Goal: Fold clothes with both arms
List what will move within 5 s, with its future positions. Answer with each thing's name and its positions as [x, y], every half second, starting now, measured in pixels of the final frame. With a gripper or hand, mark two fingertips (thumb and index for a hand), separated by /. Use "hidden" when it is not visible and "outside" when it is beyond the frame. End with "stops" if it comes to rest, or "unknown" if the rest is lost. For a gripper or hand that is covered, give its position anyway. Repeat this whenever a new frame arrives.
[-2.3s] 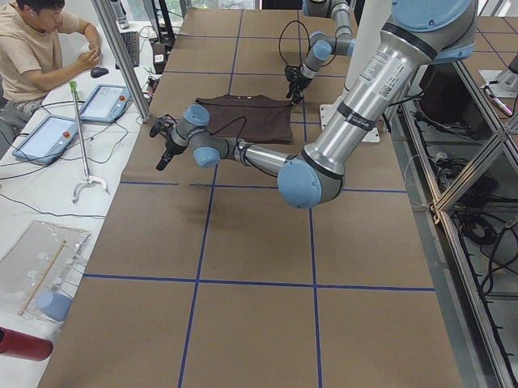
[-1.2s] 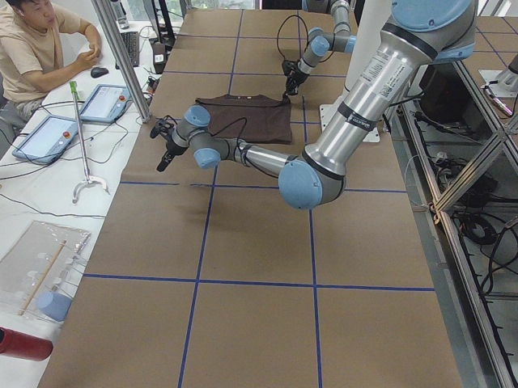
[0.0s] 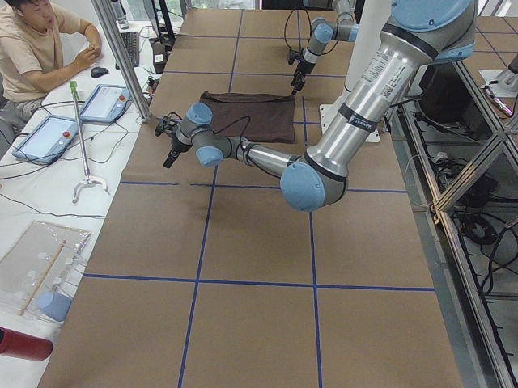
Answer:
human hand on the left: [91, 47]/[96, 49] [91, 47]/[96, 50] [91, 48]/[96, 50] [91, 48]/[96, 50] [91, 47]/[96, 50] [91, 47]/[96, 49] [91, 48]/[96, 51] [80, 39]/[85, 40] [63, 25]/[68, 23] [32, 11]/[31, 6] [19, 6]/[16, 1]
robot's left gripper: [166, 167]/[176, 152] [173, 165]/[183, 149] [177, 165]/[186, 150] [177, 167]/[186, 151] [177, 167]/[186, 152] [177, 167]/[186, 152] [184, 160]/[192, 143] [237, 144]/[241, 125] [276, 136]/[273, 118] [285, 139]/[282, 127] [290, 140]/[286, 129]
robot's right gripper: [292, 95]/[291, 87] [283, 96]/[281, 85] [282, 99]/[280, 86] [283, 99]/[280, 86] [281, 96]/[277, 83] [278, 90]/[274, 76] [271, 85]/[268, 73] [271, 82]/[272, 75] [275, 81]/[279, 77] stops

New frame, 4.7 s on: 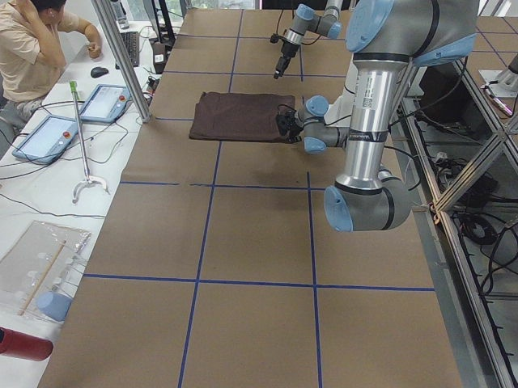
human hand on the left: [19, 6]/[16, 1] [19, 6]/[16, 1] [19, 6]/[16, 1] [18, 6]/[14, 1] [16, 6]/[12, 1] [38, 18]/[36, 14] [63, 31]/[64, 29] [88, 45]/[91, 45] [91, 46]/[95, 46] stops
robot's left gripper: [287, 139]/[284, 127] [290, 141]/[287, 129] [291, 142]/[288, 131] [291, 143]/[288, 132] [292, 142]/[288, 130] [290, 139]/[287, 128] [288, 130]/[288, 130] stops
robot's right gripper: [275, 79]/[279, 77] [275, 79]/[279, 77] [275, 79]/[279, 77] [275, 79]/[279, 77] [275, 79]/[279, 77] [275, 79]/[279, 77] [275, 79]/[279, 77] [276, 81]/[280, 79] [283, 91]/[290, 88] [285, 102]/[293, 99] [285, 104]/[293, 100]

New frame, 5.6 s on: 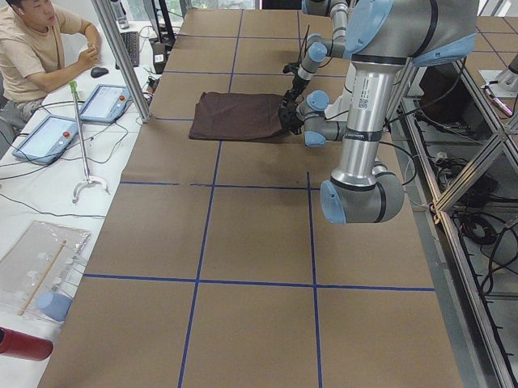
dark brown shirt: [241, 116] [241, 116] [242, 116] [247, 116] [254, 115] [253, 117] [250, 120] stops
robot's left gripper: [288, 127]/[287, 126] [288, 127]/[287, 126] [288, 127]/[288, 126] [288, 124]/[288, 123] [300, 102]/[299, 102] [290, 101]/[289, 100] [255, 107]/[255, 107] [236, 121]/[235, 121] [230, 135]/[230, 134] [228, 137]/[228, 131] [222, 140]/[226, 124]
robot's right gripper: [284, 106]/[292, 102] [283, 107]/[290, 103] [282, 105]/[284, 105] [283, 103]/[283, 103] [293, 82]/[293, 82] [288, 83]/[288, 83] [261, 88]/[262, 88] [245, 100]/[245, 100] [241, 103]/[242, 103] [239, 105]/[242, 103] [243, 111]/[250, 103]

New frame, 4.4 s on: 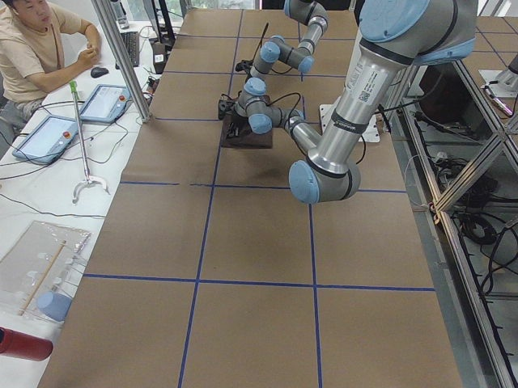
robot's left gripper: [229, 137]/[229, 133] [223, 139]/[226, 124] [222, 140]/[226, 124] [222, 140]/[226, 124] [222, 139]/[226, 123] [224, 141]/[227, 125] [228, 144]/[231, 130] [221, 151]/[224, 137] [198, 167]/[203, 154] [185, 163]/[193, 150] [198, 162]/[208, 148]
robot's right gripper: [240, 104]/[242, 104] [240, 108]/[247, 102] [249, 117]/[253, 106] [238, 116]/[242, 104] [215, 104]/[220, 92] [203, 88]/[207, 77] [207, 85]/[211, 74] [207, 85]/[211, 74] [208, 85]/[212, 75] [212, 83]/[216, 73] [229, 48]/[230, 38]

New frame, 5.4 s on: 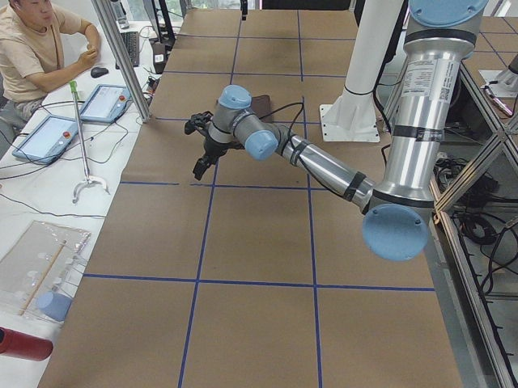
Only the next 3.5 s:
human hand on the left: [92, 49]/[97, 49] [92, 49]/[98, 49] [92, 49]/[99, 49] [92, 49]/[98, 49] [89, 48]/[95, 47] [69, 36]/[74, 34] [42, 24]/[44, 20] [23, 16]/[20, 11]
human hand on the right: [90, 50]/[95, 58] [90, 51]/[96, 59] [91, 51]/[97, 59] [90, 50]/[96, 59] [90, 50]/[94, 58] [88, 51]/[90, 58] [70, 58]/[70, 64] [49, 65]/[49, 73]
robot's left gripper: [197, 180]/[211, 166] [201, 242]/[218, 222] [236, 281]/[244, 253] [243, 288]/[249, 258] [242, 286]/[248, 257] stops
robot's right gripper: [244, 21]/[243, 11] [261, 11]/[261, 3] [269, 8]/[271, 2] [275, 8]/[277, 2] stops

